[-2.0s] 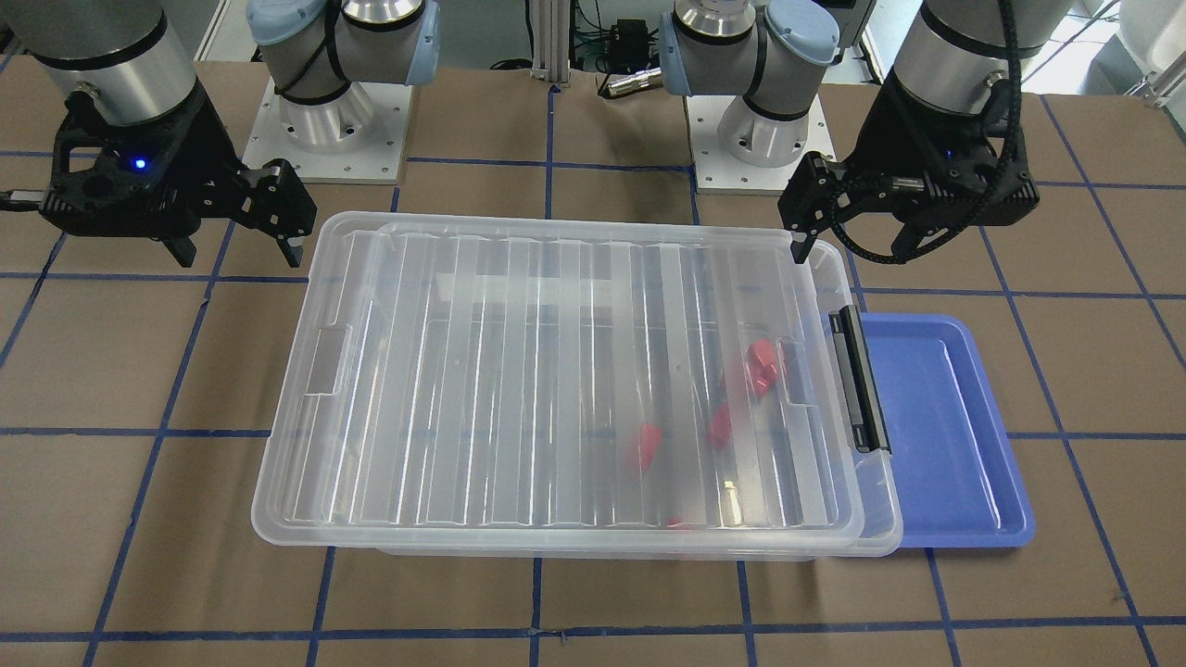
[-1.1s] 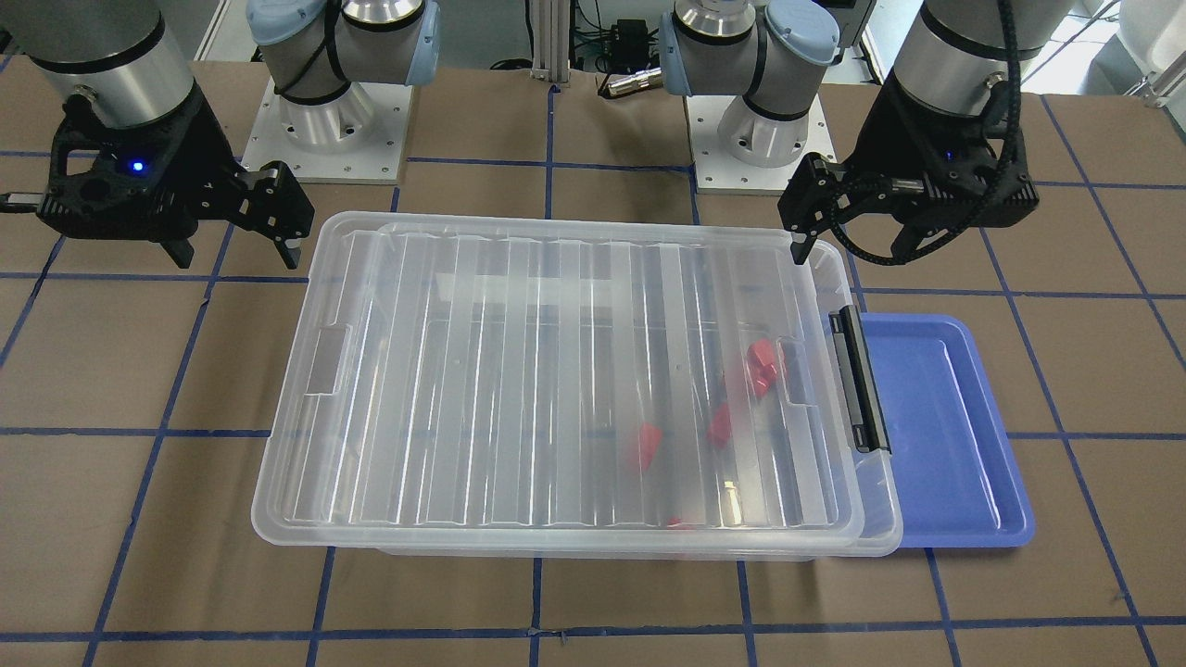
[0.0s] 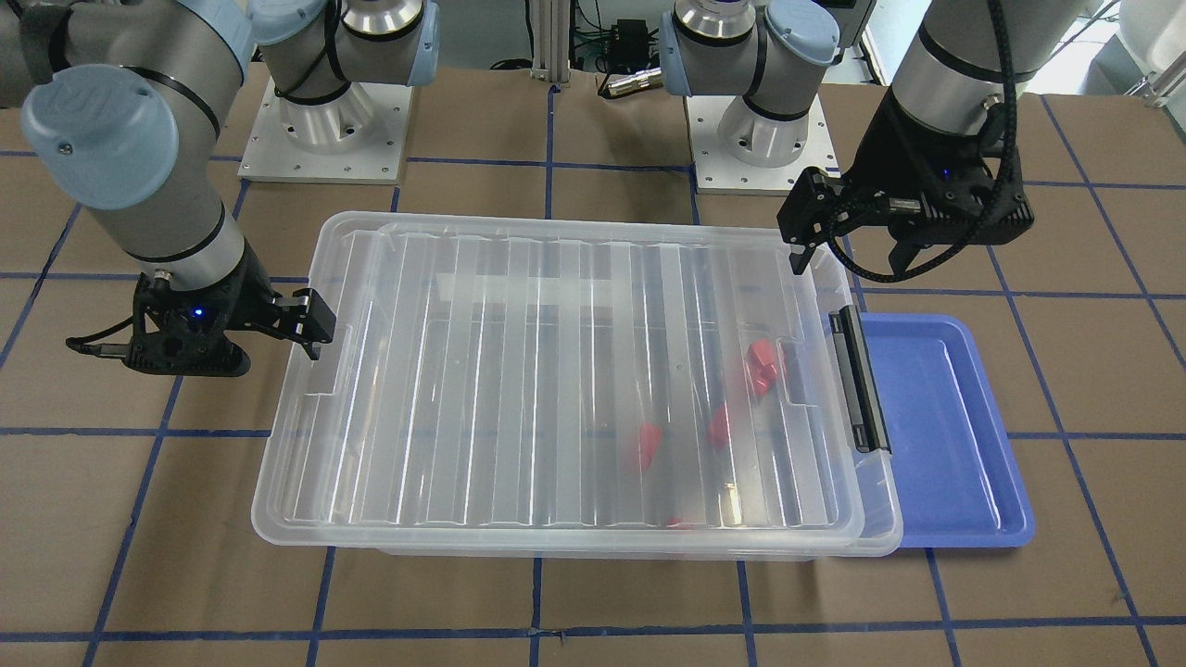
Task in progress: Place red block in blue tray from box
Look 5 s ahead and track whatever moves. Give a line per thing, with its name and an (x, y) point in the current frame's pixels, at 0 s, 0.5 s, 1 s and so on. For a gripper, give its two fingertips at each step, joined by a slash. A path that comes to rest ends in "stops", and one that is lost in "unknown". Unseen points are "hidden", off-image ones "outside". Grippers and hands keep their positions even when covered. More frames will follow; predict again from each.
clear plastic box lid: (563, 376) (559, 376) (553, 376) (509, 375) (467, 374) (436, 372) (421, 372) (406, 371) (397, 371) stops
robot's left gripper: (890, 268)/(799, 268) (886, 280)/(798, 281) (870, 296)/(784, 296) (860, 316)/(777, 316) (845, 330)/(763, 328) (830, 339)/(750, 332) (815, 353)/(737, 346) (801, 366)/(727, 360) (782, 384)/(713, 378) (765, 387)/(700, 384) (761, 399)/(698, 397)
robot's right gripper: (313, 350)/(228, 348) (313, 374)/(229, 372) (298, 377)/(212, 372) (252, 379)/(165, 369) (212, 379)/(125, 364) (173, 374)/(84, 356) (141, 369)/(51, 348) (137, 369)/(46, 347) (210, 331)/(113, 316) (276, 241)/(180, 231) (266, 239)/(166, 228)

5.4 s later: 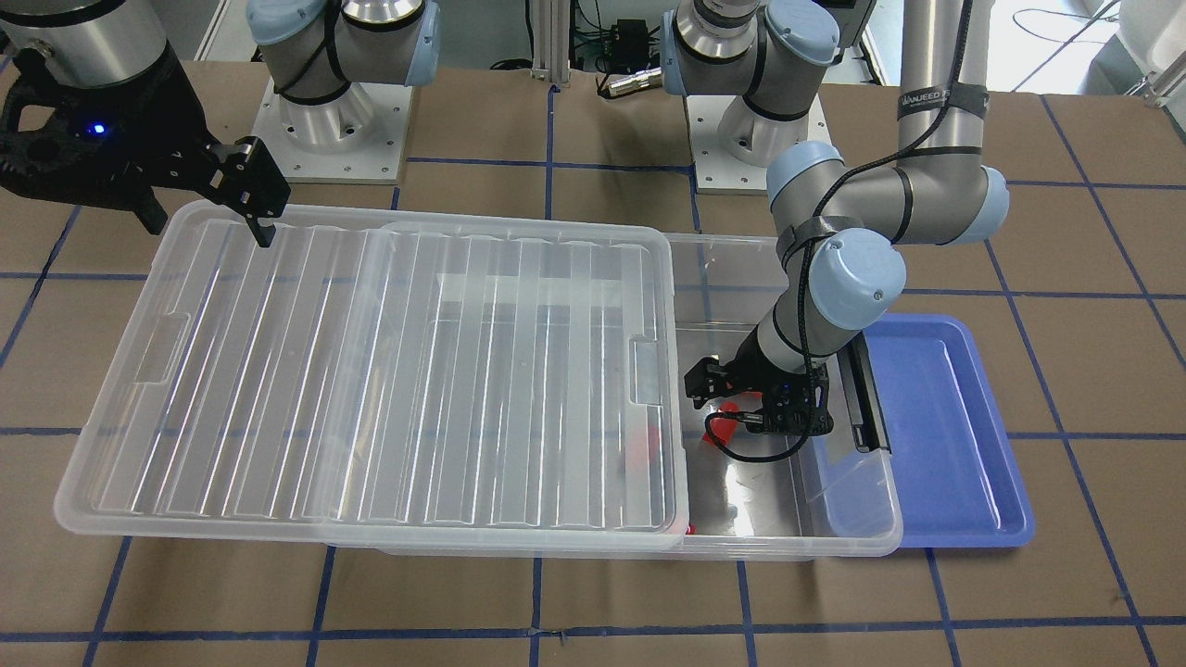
red block: (721, 426) (724, 429) (727, 432) (755, 430) (815, 421) (874, 413) (896, 412) (894, 416) stops
robot's left gripper: (761, 404)/(698, 402) (758, 416)/(696, 414) (750, 427)/(696, 426) (738, 433)/(714, 433) (762, 429)/(736, 429) (836, 406)/(807, 408) (968, 400)/(941, 400) (949, 412)/(926, 410) (955, 413)/(917, 411) (986, 396)/(920, 391) (980, 348)/(903, 342)

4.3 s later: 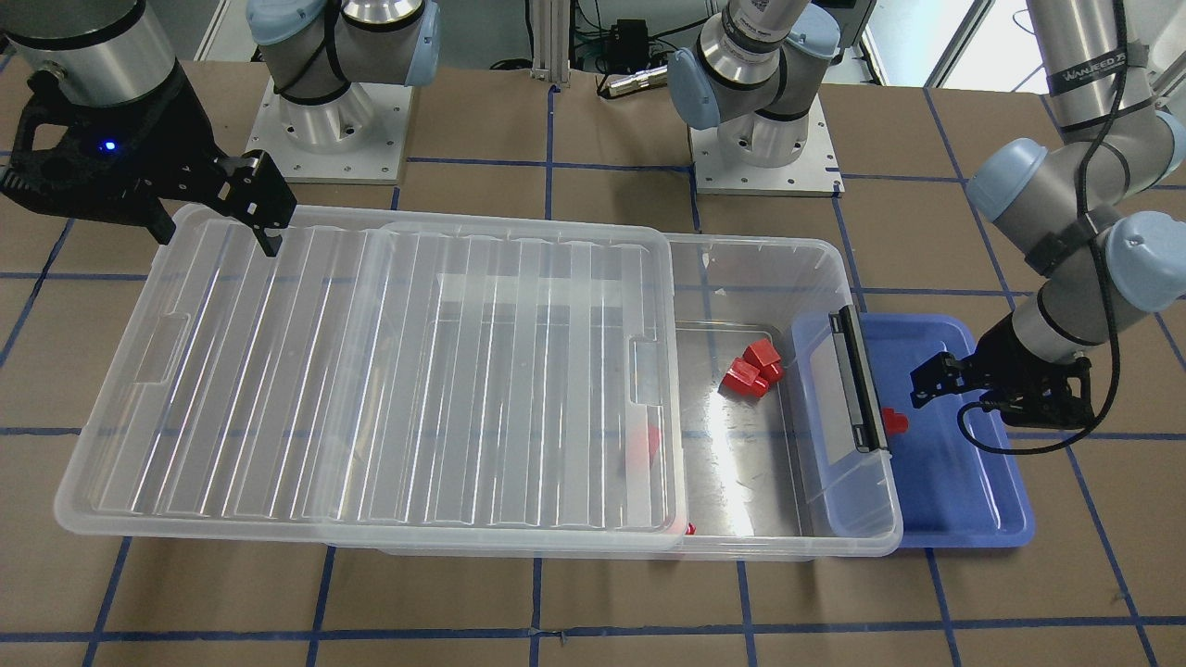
clear plastic box lid: (397, 371) (397, 371) (397, 371) (397, 371) (397, 371) (397, 371) (397, 371) (402, 371) (417, 371) (469, 374) (510, 375)
robot's left gripper: (974, 406)/(916, 403) (999, 375)/(928, 368) (947, 311)/(860, 307) (924, 268)/(827, 264) (895, 241)/(801, 239) (884, 183)/(794, 187) (886, 195)/(793, 195) (890, 211)/(796, 211) stops
robot's right gripper: (271, 248)/(173, 236) (271, 248)/(173, 236) (257, 250)/(159, 238) (133, 258)/(40, 235) (38, 253)/outside (81, 304)/outside (105, 323)/(26, 309) (130, 326)/(51, 315) (150, 329)/(71, 319) (197, 342)/(114, 337) (263, 346)/(179, 345)

